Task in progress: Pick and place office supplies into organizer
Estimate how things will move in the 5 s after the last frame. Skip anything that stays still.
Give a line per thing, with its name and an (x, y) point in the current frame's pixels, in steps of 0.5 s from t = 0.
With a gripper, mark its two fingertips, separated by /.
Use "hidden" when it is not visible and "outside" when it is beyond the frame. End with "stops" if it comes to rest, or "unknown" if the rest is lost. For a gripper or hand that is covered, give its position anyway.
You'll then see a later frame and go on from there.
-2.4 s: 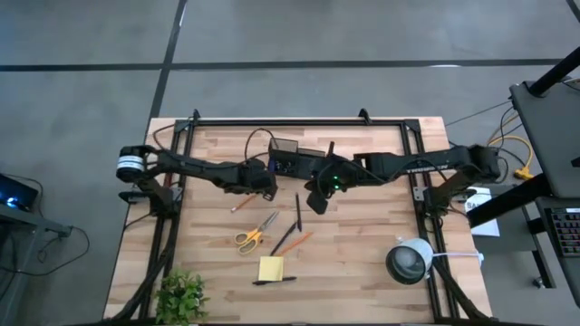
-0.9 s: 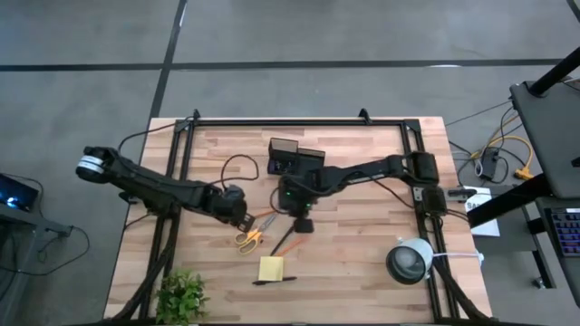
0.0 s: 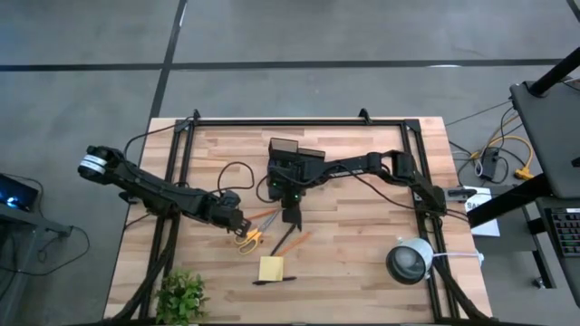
orange pencil: (258, 216) (258, 216) (259, 214) (259, 209) (258, 209) (258, 209) (258, 209) (258, 209) (257, 202) (254, 172) (253, 154)
robot's left gripper: (240, 221)/(240, 221) (240, 221)/(240, 221) (240, 221)/(240, 221) (243, 218)/(243, 218) (239, 204)/(243, 211) (235, 207)/(237, 215) (237, 209)/(238, 217) (238, 213)/(239, 214) (235, 209)/(235, 209) (227, 174)/(227, 175) (243, 143)/(243, 144)
robot's right gripper: (283, 208)/(283, 207) (281, 208)/(281, 208) (280, 209)/(280, 209) (281, 209)/(281, 209) (281, 209)/(281, 209) (281, 209)/(281, 209) (281, 209)/(281, 209) (281, 209)/(281, 209) (289, 209)/(289, 208) (300, 191)/(300, 191) (331, 179)/(331, 178)

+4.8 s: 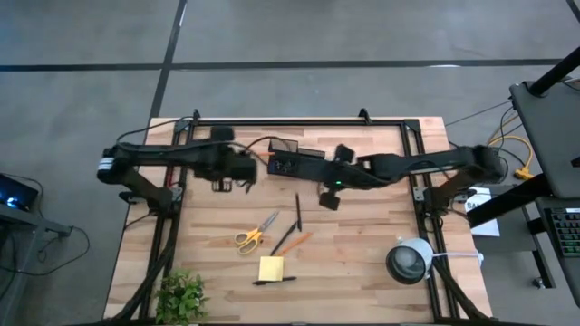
orange pencil: (253, 154) hidden hidden hidden hidden hidden (277, 145) stops
black pen: (275, 281) (275, 281) (275, 281) (275, 281) (275, 281) (275, 281) (275, 281) (275, 281) (275, 281) (275, 281) (269, 302)
robot's left gripper: (229, 153)/(229, 154) (255, 133)/(255, 133) (249, 127)/(249, 127) (256, 134)/(255, 135) (264, 135)/(262, 138) (264, 146)/(263, 158) (253, 217)/(253, 220) (270, 246)/(270, 246) (275, 259)/(275, 260) (275, 277)/(275, 278) (268, 288)/(268, 288)
robot's right gripper: (321, 177)/(321, 177) (333, 185)/(333, 185) (331, 184)/(331, 184) (331, 185)/(331, 185) (330, 187)/(330, 186) (322, 207)/(323, 204) (319, 226)/(319, 225) (318, 230)/(318, 230) (316, 232)/(316, 231) (313, 233)/(313, 233) (310, 233)/(310, 233)

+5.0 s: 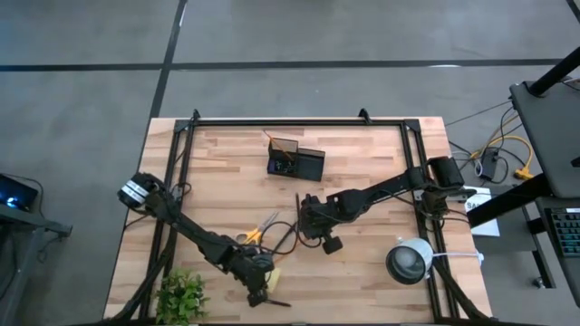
robot's left gripper: (268, 288)/(268, 288) (268, 283)/(268, 283) (269, 278)/(270, 278) (254, 252)/(255, 253) (257, 254)/(257, 255) (257, 253)/(257, 253) (258, 251)/(259, 251) (259, 249)/(259, 249) (265, 247)/(266, 253) (267, 253)/(268, 261) (267, 254)/(268, 258)
robot's right gripper: (310, 233)/(310, 233) (309, 233)/(309, 233) (305, 235)/(305, 235) (307, 235)/(307, 234) (314, 247)/(314, 247) stops

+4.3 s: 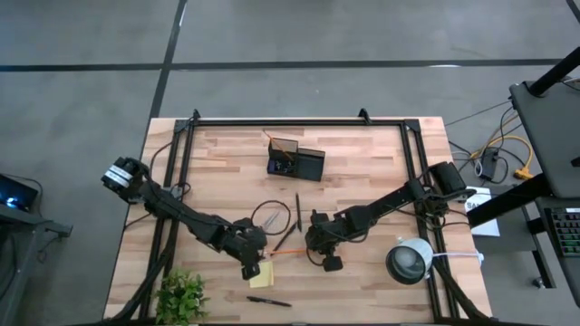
orange pencil: (286, 252) (286, 249) (286, 246) (283, 219) (279, 175) (276, 149) hidden hidden hidden (279, 151) (279, 151)
robot's left gripper: (264, 251)/(265, 258) (267, 253)/(268, 259) (268, 256)/(268, 256) (258, 212)/(258, 212) (236, 137)/(236, 137) (256, 131)/(256, 131) (271, 137)/(270, 139) (267, 136)/(265, 142) (262, 186)/(263, 193) (260, 222)/(260, 223) (257, 224)/(257, 224)
robot's right gripper: (314, 250)/(313, 250) (313, 250)/(313, 250) (315, 249)/(315, 249) (322, 217)/(322, 217) (324, 202)/(324, 202) (324, 202)/(324, 202) (324, 203)/(324, 203) (324, 211)/(324, 211) (315, 217)/(315, 217) (292, 197)/(292, 197) (295, 198)/(295, 198)

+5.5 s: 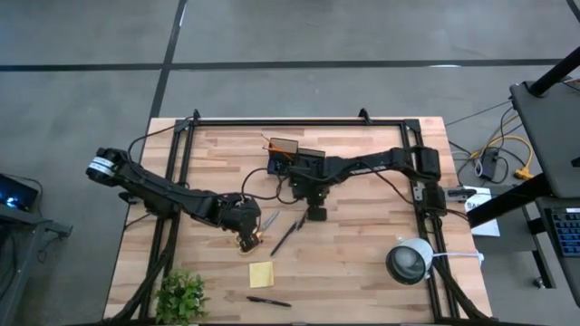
black pen: (306, 213) (306, 213) (308, 213) (310, 212) (313, 212) (315, 212) (317, 216) (319, 222) stops
robot's left gripper: (258, 225)/(258, 225) (262, 226)/(262, 226) (264, 226)/(264, 226) (265, 226)/(265, 226) (266, 225)/(266, 225) (266, 225)/(266, 225) (266, 225)/(266, 225) (266, 224)/(266, 224) (266, 224)/(266, 224) (279, 215)/(279, 215) (281, 199)/(281, 199)
robot's right gripper: (311, 203)/(311, 203) (311, 200)/(311, 200) (319, 198)/(319, 198) (307, 193)/(307, 193) (301, 196)/(301, 196) (307, 193)/(307, 193) (333, 207)/(333, 207) (327, 223)/(327, 223) (340, 219)/(340, 219) (338, 234)/(338, 234) (334, 238)/(334, 238)

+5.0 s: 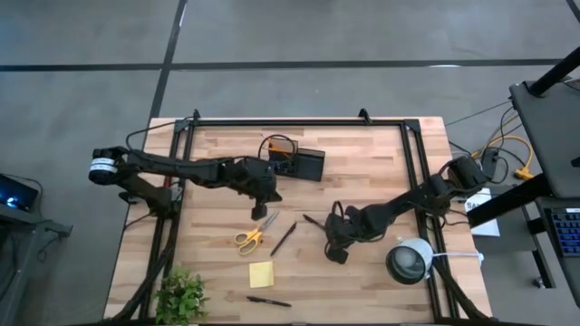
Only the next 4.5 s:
robot's left gripper: (281, 198)/(281, 198) (281, 195)/(281, 195) (281, 190)/(281, 190) (281, 190)/(281, 190) (281, 201)/(281, 201) (292, 212)/(292, 212) (298, 208)/(298, 208) stops

